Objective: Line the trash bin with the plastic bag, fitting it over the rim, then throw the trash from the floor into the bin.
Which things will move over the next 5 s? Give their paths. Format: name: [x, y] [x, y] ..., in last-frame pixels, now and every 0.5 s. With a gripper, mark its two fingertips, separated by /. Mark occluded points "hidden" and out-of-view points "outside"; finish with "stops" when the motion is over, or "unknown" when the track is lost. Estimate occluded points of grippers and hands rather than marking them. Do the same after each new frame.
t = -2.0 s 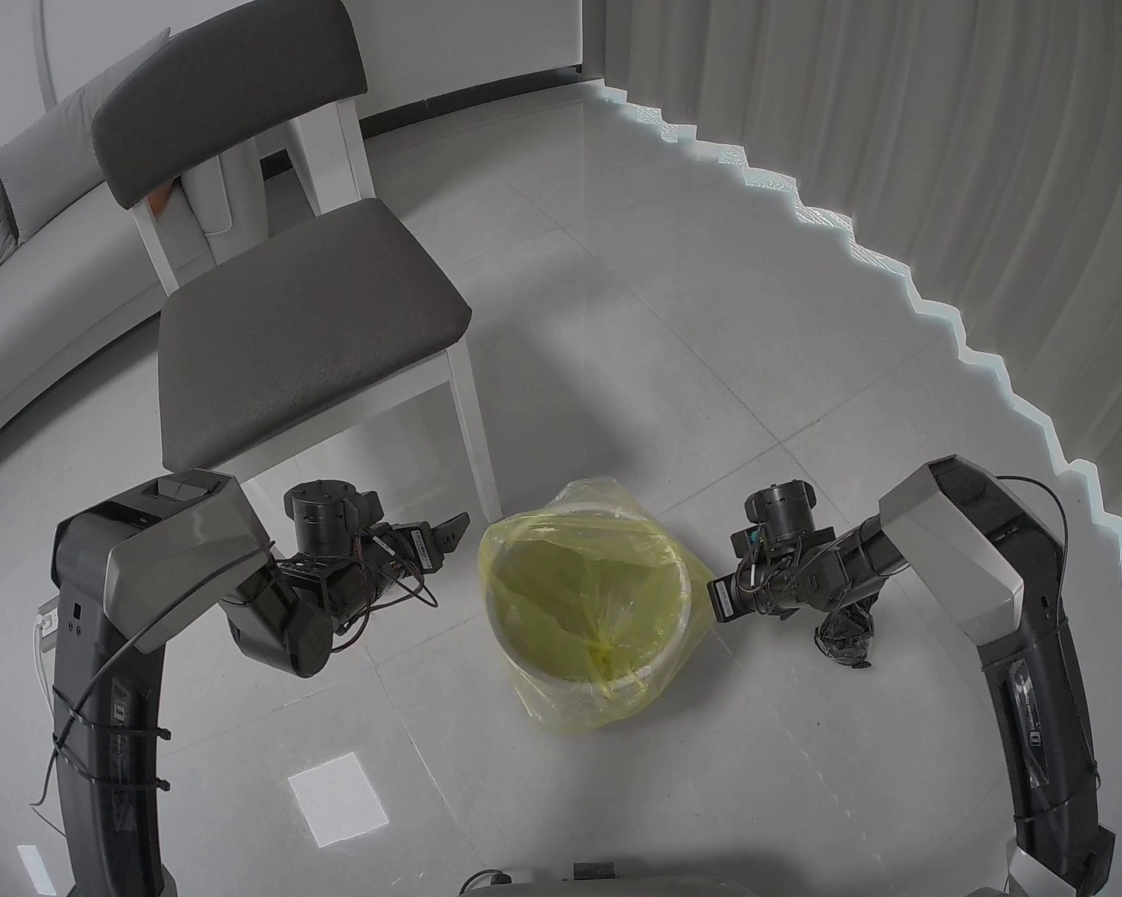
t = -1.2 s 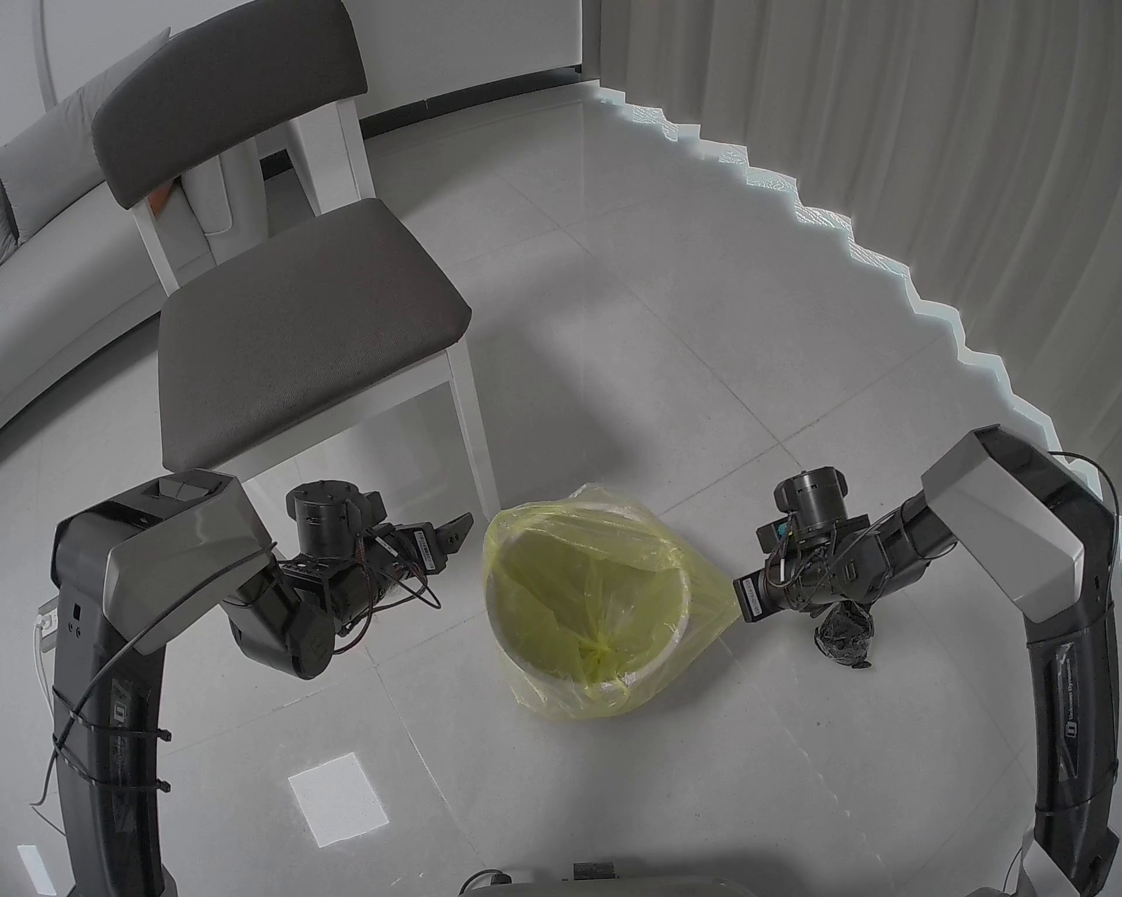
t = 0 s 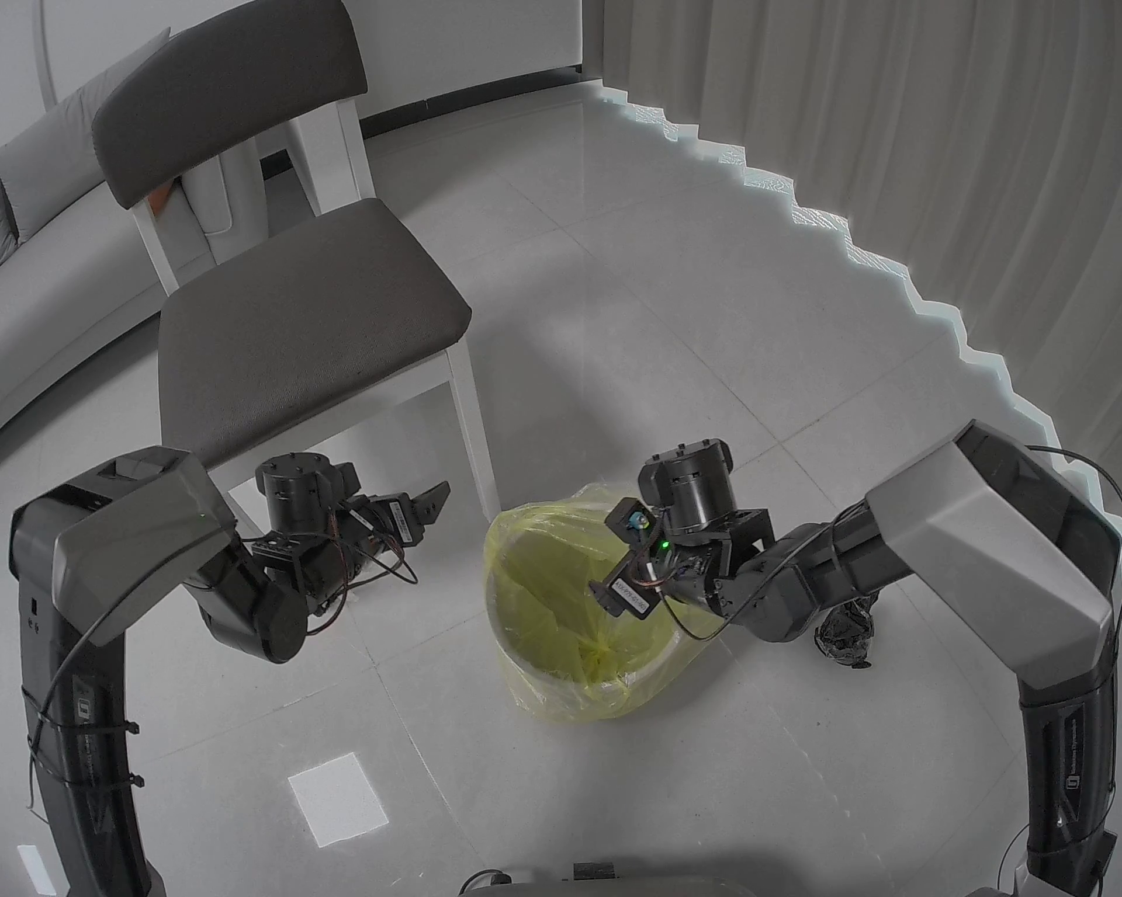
robot's left gripper: [380, 504]/[448, 495] [335, 472]/[404, 457] [335, 470]/[404, 455] [333, 470]/[402, 455] [330, 477]/[399, 461] [327, 483]/[397, 468] [323, 484]/[392, 469] [323, 483]/[393, 469] [327, 475]/[397, 463] [350, 486]/[421, 478] [361, 499]/[432, 494]
robot's right gripper: [596, 582]/[656, 515] [587, 591]/[631, 516] [612, 580]/[651, 517] [631, 547]/[633, 544] [640, 502]/[642, 499] [658, 500]/[661, 497] [660, 515]/[663, 512] [679, 507]/[682, 504] [683, 517]/[744, 473] [786, 548]/[848, 518] [831, 608]/[890, 580]

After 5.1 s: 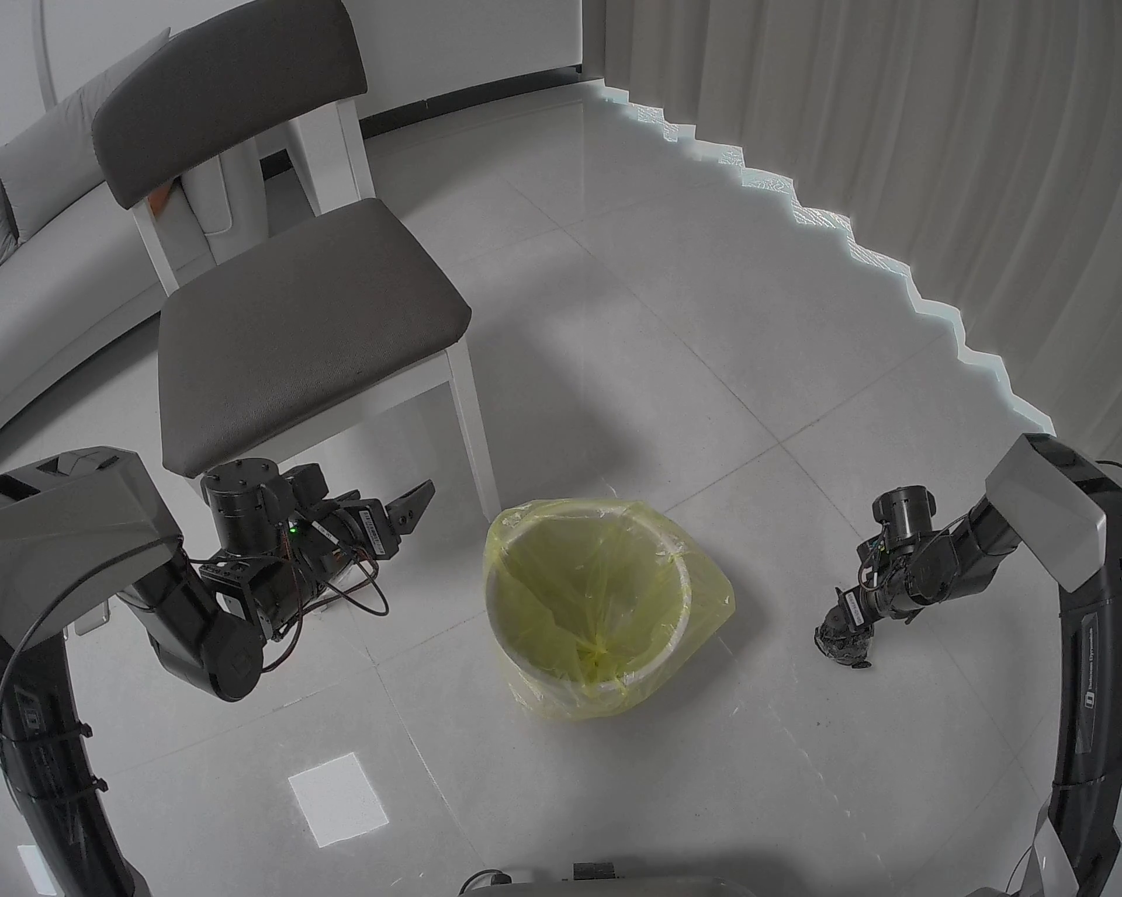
crumpled black plastic trash: [847, 629] [847, 629] [847, 629] [847, 629] [848, 615] [772, 523] [645, 524] [593, 569] [587, 581] [588, 596] [596, 604]
robot's left gripper: [362, 499]/[433, 494] [371, 505]/[442, 501] [376, 501]/[447, 497] [374, 499]/[445, 495] [370, 499]/[440, 494] [349, 524]/[423, 522] [330, 536]/[406, 538] [323, 539]/[399, 541] [312, 533]/[388, 534] [300, 538]/[374, 537] [303, 546]/[376, 546]
robot's right gripper: [830, 618]/[887, 590] [830, 620]/[885, 591] [831, 621]/[884, 591] [856, 606]/[858, 604] [869, 577]/[872, 576] [813, 467]/[817, 465] [667, 475]/[671, 471] [605, 536]/[609, 532] [597, 544]/[601, 541] [604, 557]/[608, 554] [578, 582]/[581, 579]

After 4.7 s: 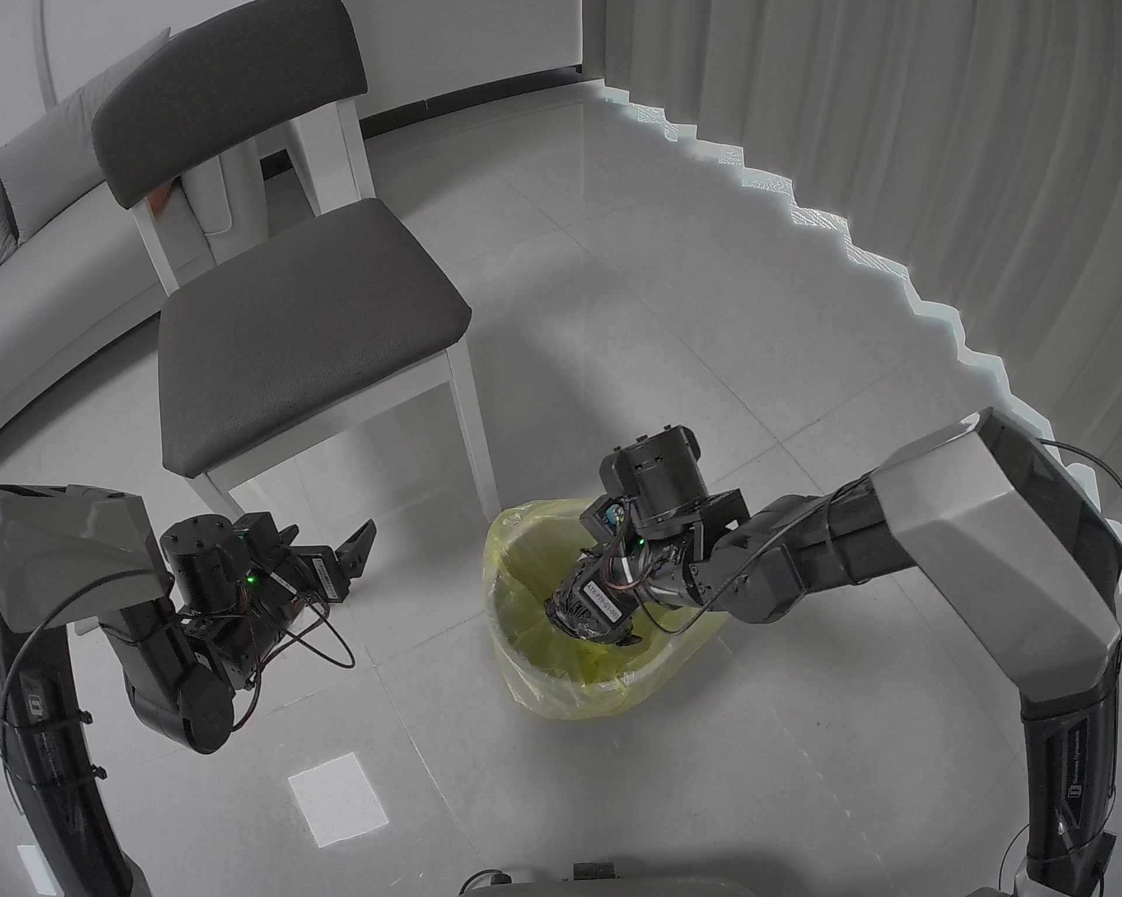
crumpled black plastic trash: [591, 604] [600, 603] [598, 612] [588, 634] [587, 648] stops
robot's left gripper: [301, 534]/[374, 533] [304, 549]/[376, 549] [305, 552]/[378, 552] [304, 558]/[375, 558] [307, 562]/[378, 562] [310, 566]/[382, 566] [307, 566]/[379, 567] [306, 570]/[379, 572] [302, 559]/[375, 556] [279, 561]/[353, 566] [222, 571]/[297, 587]
robot's right gripper: [598, 568]/[601, 564] [587, 581]/[590, 578] [602, 578]/[606, 575] [579, 610]/[613, 579] [588, 601]/[651, 548] [721, 573]/[783, 529] [716, 583]/[776, 542] [689, 599]/[746, 561] [743, 569]/[804, 531] [810, 497]/[883, 470] [961, 500]/[1034, 484]

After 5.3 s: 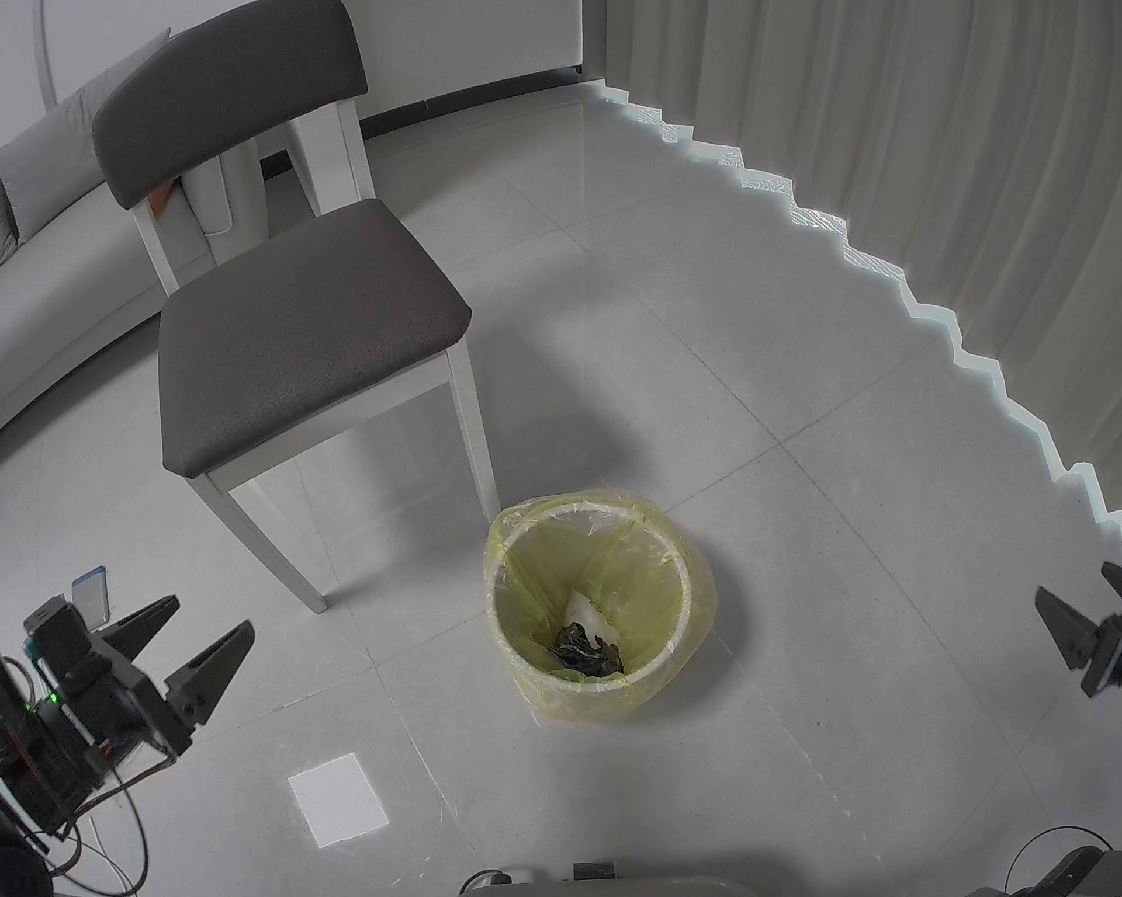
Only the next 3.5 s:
robot's left gripper: [180, 606]/[253, 638] [104, 704]/[171, 768] [92, 759]/[164, 833] [62, 746]/[142, 798] stops
robot's right gripper: [1044, 587]/[1106, 566] [1089, 687]/outside [1053, 777]/[1104, 739] [1074, 737]/outside [1071, 739]/outside [1081, 728]/outside [1056, 754]/[1116, 716] [1062, 747]/[1120, 713]

